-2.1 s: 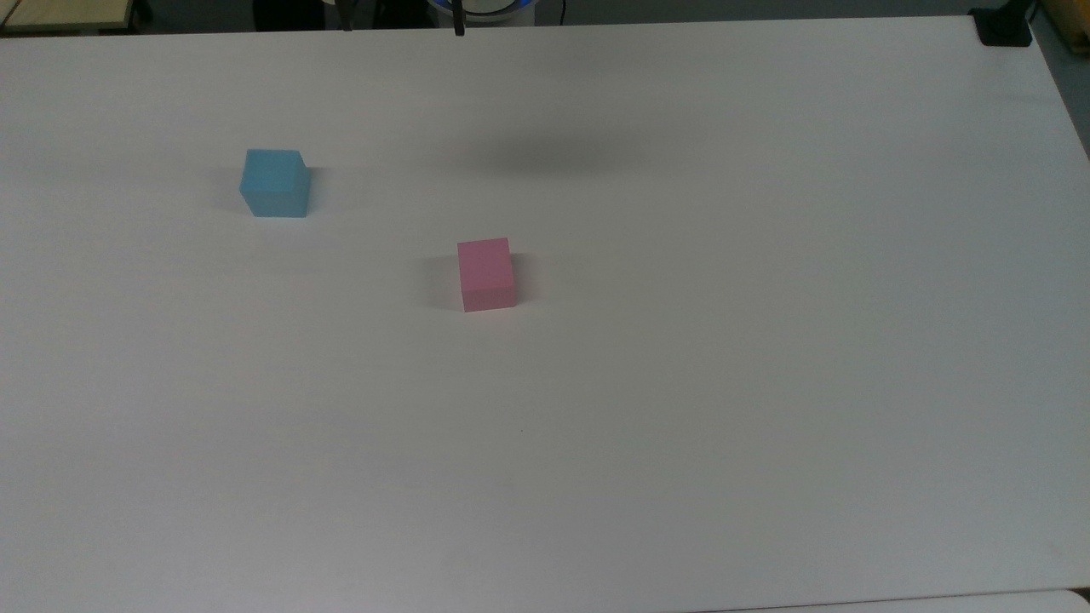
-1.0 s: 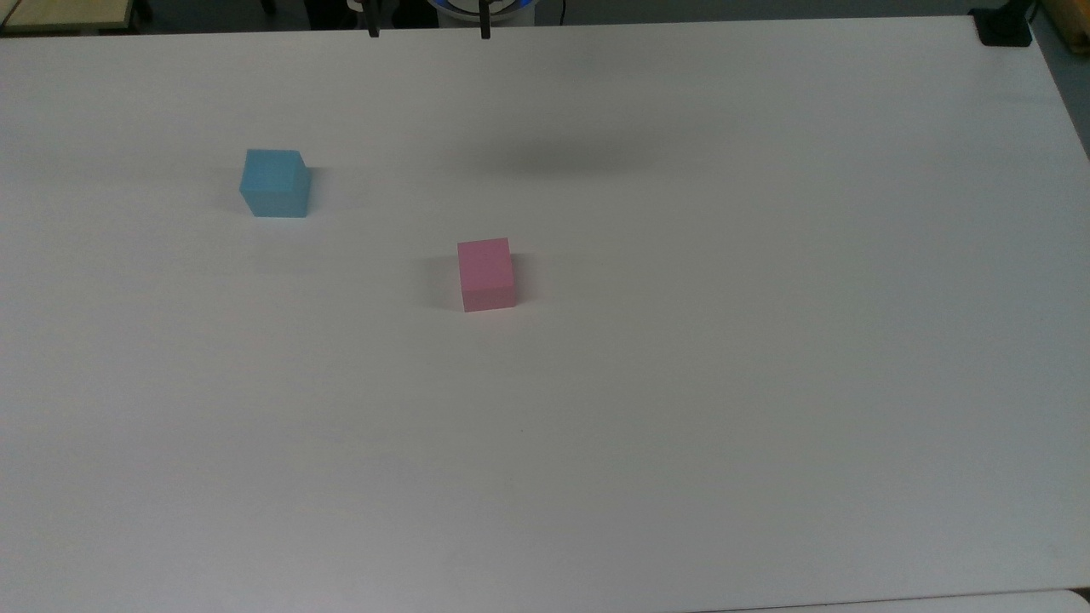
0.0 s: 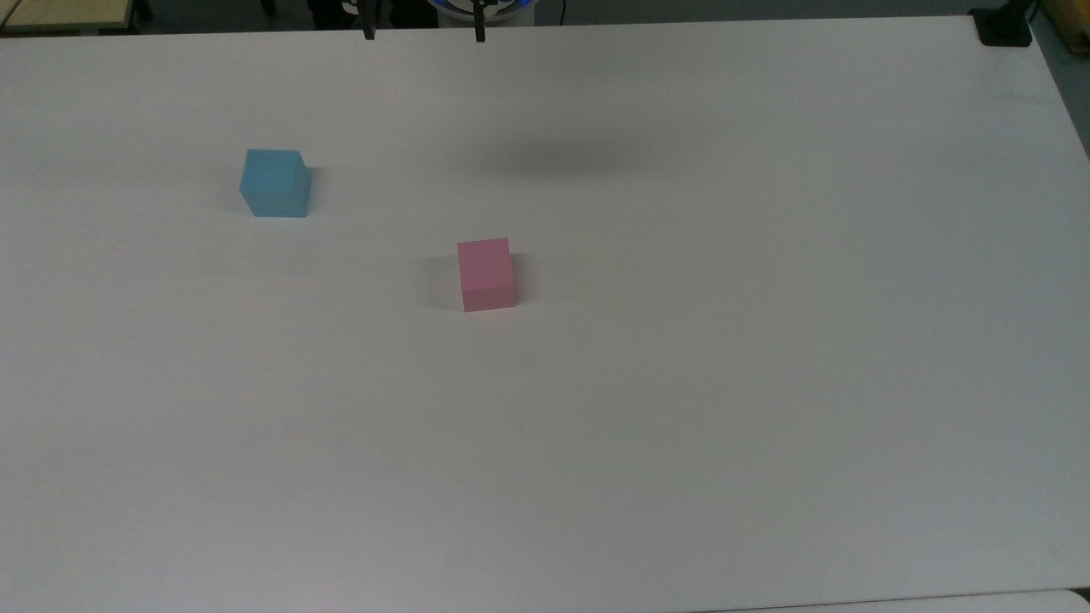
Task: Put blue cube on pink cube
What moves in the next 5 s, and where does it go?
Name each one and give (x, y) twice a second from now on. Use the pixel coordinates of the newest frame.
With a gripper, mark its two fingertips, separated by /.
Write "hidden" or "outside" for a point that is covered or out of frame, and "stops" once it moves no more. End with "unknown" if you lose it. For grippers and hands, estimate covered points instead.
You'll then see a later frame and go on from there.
black two-finger gripper: (370, 37)/(480, 41) (368, 37)/(479, 40) (363, 38)/(474, 39) (348, 36)/(459, 33) (334, 24)/(447, 18) (328, 15)/(441, 13) outside outside (228, 55)/(322, 57) (204, 100)/(290, 101) (212, 143)/(291, 145)

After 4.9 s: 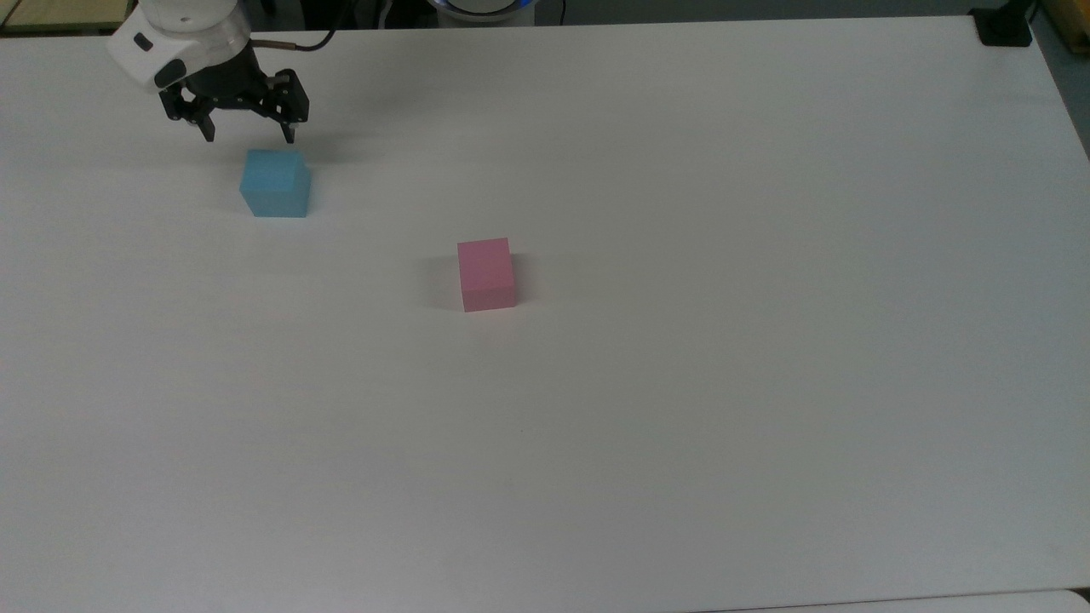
blue cube: (276, 184) (276, 184) (276, 184) (279, 184) (281, 178) (299, 138) (326, 113) (377, 114) (427, 130) (464, 164) (478, 207)
black two-finger gripper: (209, 140)/(290, 141) (219, 154)/(298, 156) (232, 164)/(308, 169) (247, 174)/(303, 184) (248, 166)/(305, 178) (264, 127)/(327, 138) (288, 101)/(357, 111) (339, 107)/(410, 108) (392, 129)/(461, 123) (430, 166)/(496, 158) (444, 208)/(509, 202)

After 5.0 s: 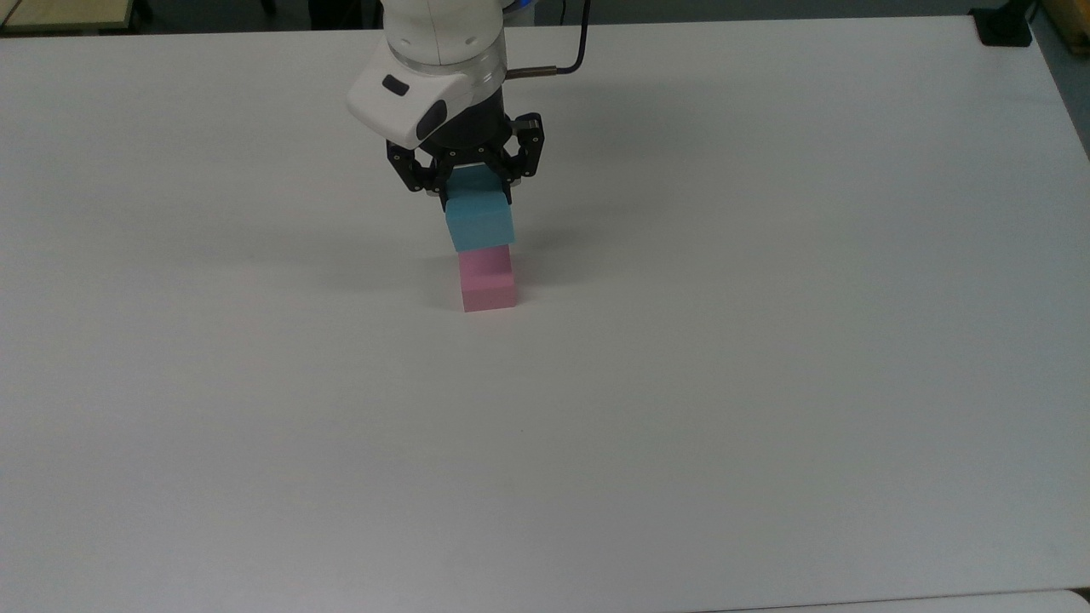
blue cube: (479, 208) (481, 225) (491, 230) (492, 233) (487, 241) stops
black two-finger gripper: (445, 209)/(509, 203) (449, 227)/(510, 222) (462, 230)/(520, 225) (463, 235)/(523, 230) (457, 240)/(517, 237) (444, 240)/(525, 237) (425, 219)/(515, 219) (389, 162)/(484, 168) (351, 100)/(451, 116) outside outside

